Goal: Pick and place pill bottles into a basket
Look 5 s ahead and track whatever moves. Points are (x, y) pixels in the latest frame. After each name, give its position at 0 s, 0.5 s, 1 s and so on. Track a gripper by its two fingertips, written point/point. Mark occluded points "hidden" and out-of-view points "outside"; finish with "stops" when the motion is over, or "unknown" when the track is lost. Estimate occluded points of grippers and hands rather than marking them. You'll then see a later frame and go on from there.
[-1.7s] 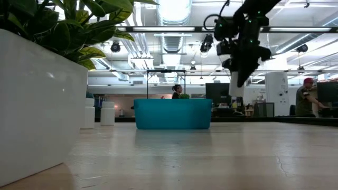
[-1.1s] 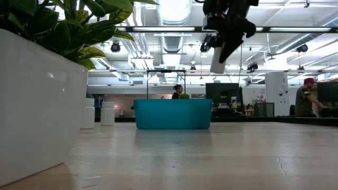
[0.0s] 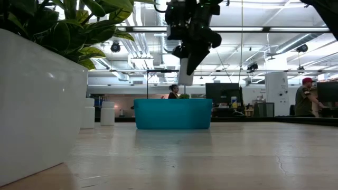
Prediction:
white pill bottle: (186, 72) (179, 86) (176, 99) (176, 106) (176, 109) (176, 109) hidden hidden hidden hidden hidden
robot's right gripper: (189, 74)/(184, 75) (182, 89)/(177, 90) (179, 102)/(174, 102) (180, 111)/(175, 110) stops

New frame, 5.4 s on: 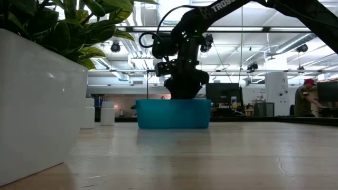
robot's left gripper: (91, 48)/(91, 48) (91, 48)/(91, 48) (91, 48)/(91, 48) (91, 48)/(91, 48) (90, 47)/(90, 47) (91, 50)/(91, 50) (89, 39)/(89, 39) (90, 38)/(88, 36) (88, 36)/(78, 30) (96, 43)/(78, 34) (96, 57)/(74, 51)
robot's right gripper: (183, 110)/(175, 110) (184, 104)/(177, 104) (179, 80)/(173, 81) (169, 68)/(163, 72) (156, 38)/(151, 44) (153, 44)/(148, 48) (152, 35)/(148, 39) (171, 25)/(168, 29) (183, 25)/(180, 29) (183, 25)/(180, 30) (184, 31)/(181, 36)

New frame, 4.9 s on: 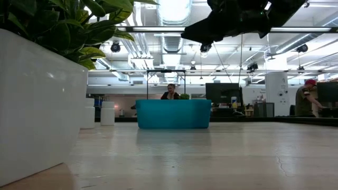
white pill bottle: hidden hidden hidden hidden hidden hidden hidden hidden (92, 86) (120, 62) (146, 65)
robot's left gripper: (96, 55)/(73, 48) (90, 74)/(63, 71) (84, 85)/(56, 84) (79, 91)/(51, 91) (77, 101)/(49, 102) (76, 109)/(47, 111) (75, 111)/(47, 113) (72, 110)/(55, 111) (101, 80)/(90, 79) (123, 62)/(118, 61) (149, 64)/(145, 65)
robot's right gripper: (184, 31)/(181, 36) (184, 31)/(181, 36) (184, 31)/(181, 36) (184, 31)/(181, 36) (184, 30)/(181, 36) (184, 30)/(181, 36) (184, 30)/(181, 35) (184, 30)/(181, 35) (183, 25)/(180, 31) (182, 36)/(184, 40) (191, 42)/(194, 44)

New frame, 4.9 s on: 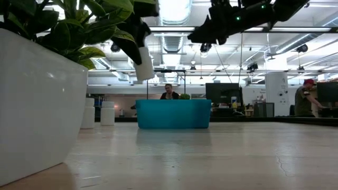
white pill bottle: (143, 64) (155, 70) (163, 78) (171, 86) (176, 94) (176, 101) (177, 107) (177, 109) hidden hidden hidden
robot's left gripper: (146, 61)/(142, 61) (158, 66)/(154, 67) (169, 78)/(166, 79) (175, 80)/(172, 82) (179, 93)/(177, 95) (182, 98)/(180, 101) (182, 100)/(179, 102) (182, 102)/(180, 104) (182, 102)/(180, 105) (183, 100)/(181, 103) (176, 85)/(173, 86)
robot's right gripper: (187, 38)/(190, 41) (206, 46)/(210, 48) stops

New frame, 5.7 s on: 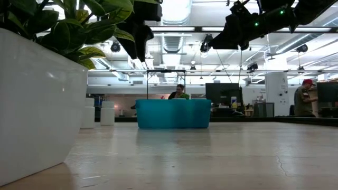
white pill bottle: (87, 113) (87, 113) (87, 113) (87, 113) (87, 113) (87, 113) (87, 113) (87, 113) (87, 113) (93, 103) (101, 89)
robot's left gripper: (144, 60)/(136, 58) (118, 74)/(108, 73) (108, 84)/(97, 83) (101, 96)/(89, 96) (99, 103)/(87, 104) (98, 109)/(87, 111) (102, 108)/(92, 110) (100, 109)/(89, 110) (98, 109)/(92, 110) (99, 105)/(93, 105) (108, 87)/(102, 87)

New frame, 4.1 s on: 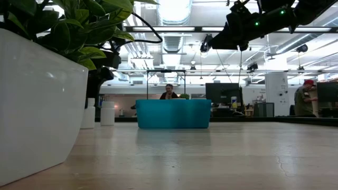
white pill bottle: (87, 113) (95, 100) (102, 87) (117, 72) (131, 72) (145, 80) (153, 95) hidden hidden hidden hidden
robot's left gripper: (98, 109)/(92, 110) (101, 102)/(94, 103) (111, 83)/(106, 82) (123, 65)/(117, 64) (138, 65)/(133, 64) (152, 74)/(149, 74) (161, 88)/(157, 88) (165, 101)/(162, 102) (167, 106)/(163, 107) stops

